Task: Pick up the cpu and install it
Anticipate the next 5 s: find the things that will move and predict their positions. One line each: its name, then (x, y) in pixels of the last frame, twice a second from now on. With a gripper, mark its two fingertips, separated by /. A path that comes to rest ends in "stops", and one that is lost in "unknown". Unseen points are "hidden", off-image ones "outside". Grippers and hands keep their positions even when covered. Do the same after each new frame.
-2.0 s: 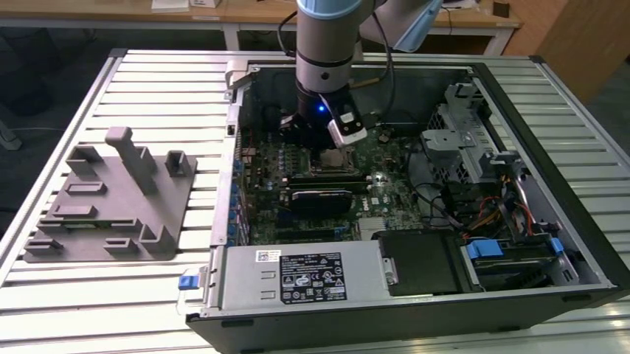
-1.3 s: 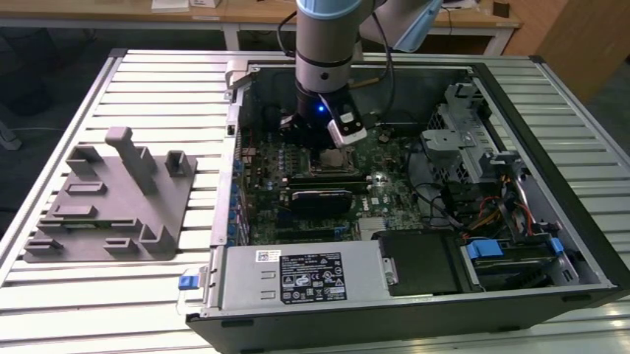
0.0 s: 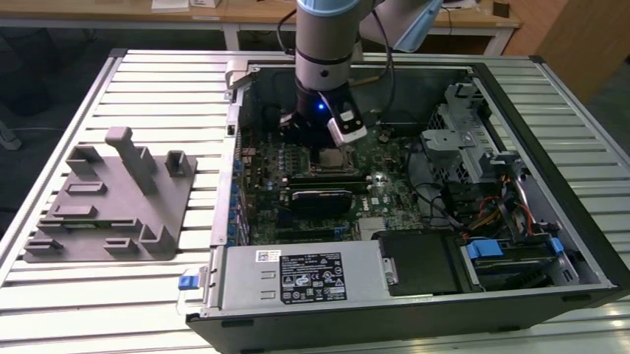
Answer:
gripper: (314, 158)/(313, 158) (314, 157)/(314, 157) (314, 155)/(314, 155) (314, 151)/(314, 151) (315, 150)/(315, 150) (320, 149)/(319, 149) (327, 149)/(326, 149) (331, 148)/(331, 148) (332, 143)/(331, 143) stops

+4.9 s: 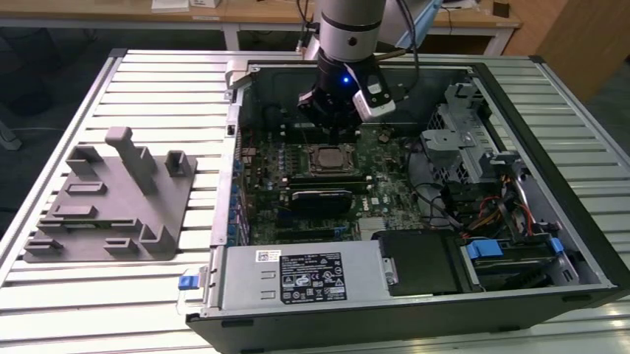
metal CPU socket lever: (326, 137) (325, 136) (323, 135) (322, 135) (316, 134) (310, 135) (305, 137) stops
gripper: (332, 142)/(332, 142) (332, 141)/(332, 141) (330, 141)/(330, 141) (323, 142)/(323, 142) (313, 142)/(313, 142) (303, 142)/(302, 142) (297, 141)/(296, 141) (295, 137)/(294, 137) (294, 137)/(294, 137) (294, 132)/(294, 132) (294, 131)/(294, 131)

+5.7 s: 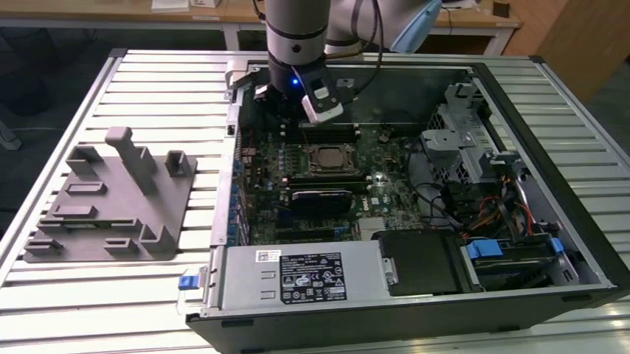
metal CPU socket lever: (304, 138) (304, 138) (304, 138) (311, 138) (318, 138) (324, 138) stops
gripper: (294, 129)/(294, 129) (294, 127)/(294, 127) (294, 127)/(294, 127) (300, 127)/(300, 127) (309, 127)/(308, 127) (316, 127)/(315, 127) (316, 127)/(315, 127) (321, 129)/(321, 129) (324, 130)/(324, 130) stops

